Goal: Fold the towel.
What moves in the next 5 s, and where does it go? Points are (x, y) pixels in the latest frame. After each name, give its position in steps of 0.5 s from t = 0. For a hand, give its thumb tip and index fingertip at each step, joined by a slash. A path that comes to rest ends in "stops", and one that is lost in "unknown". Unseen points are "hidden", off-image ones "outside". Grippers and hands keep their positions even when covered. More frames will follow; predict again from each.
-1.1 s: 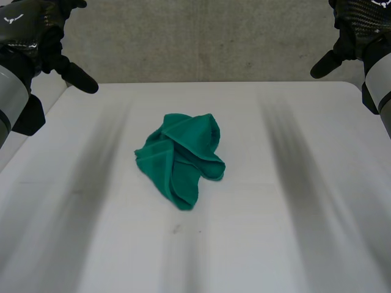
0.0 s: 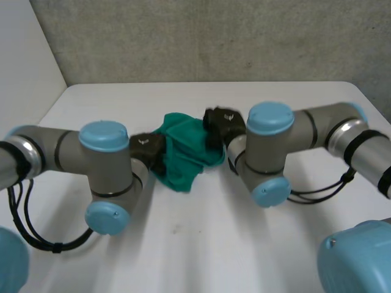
green towel: (182, 152) (190, 171) (195, 186) (195, 191) (193, 191) (192, 190) (185, 170) (145, 99) (128, 99) (137, 100) (172, 125)
left robot hand: (162, 172)/(164, 154) (142, 171)/(142, 154) (124, 170)/(126, 141) (121, 182)/(131, 135) (130, 199)/(140, 158) (124, 193)/(133, 163) (126, 152)/(130, 140) (94, 42)/(97, 27) (87, 48)/(92, 33) outside (84, 91)/(86, 72)
right robot hand: (211, 146)/(206, 128) (250, 143)/(247, 127) (279, 155)/(266, 126) (277, 182)/(249, 145) (264, 179)/(242, 159) (277, 146)/(257, 124) (300, 113)/(282, 83) (286, 87)/(275, 38) (205, 177)/(195, 137) (189, 154)/(186, 127) (249, 118)/(239, 98)

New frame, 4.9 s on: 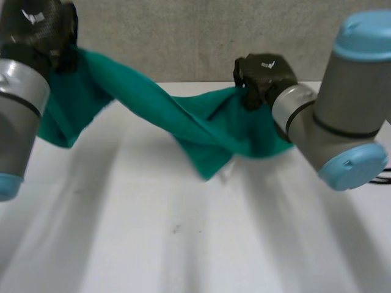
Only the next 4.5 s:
green towel: (166, 113) (195, 173) (195, 173) (202, 173) (209, 173) (211, 117) (211, 48) (211, 70) (204, 161) (205, 162)
left robot hand: (72, 67)/(75, 48) (130, 186)/(133, 169) (122, 144)/(126, 114) (123, 170)/(131, 141) (124, 197)/(135, 169) outside outside (109, 125)/(114, 112) (120, 185)/(126, 164) (116, 185)/(126, 153)
right robot hand: (248, 107)/(239, 87) (250, 162)/(239, 140) (302, 167)/(282, 133) (311, 167)/(294, 141) (320, 166)/(306, 150) outside outside (292, 110)/(283, 101) (285, 171)/(273, 155) (288, 178)/(276, 161)

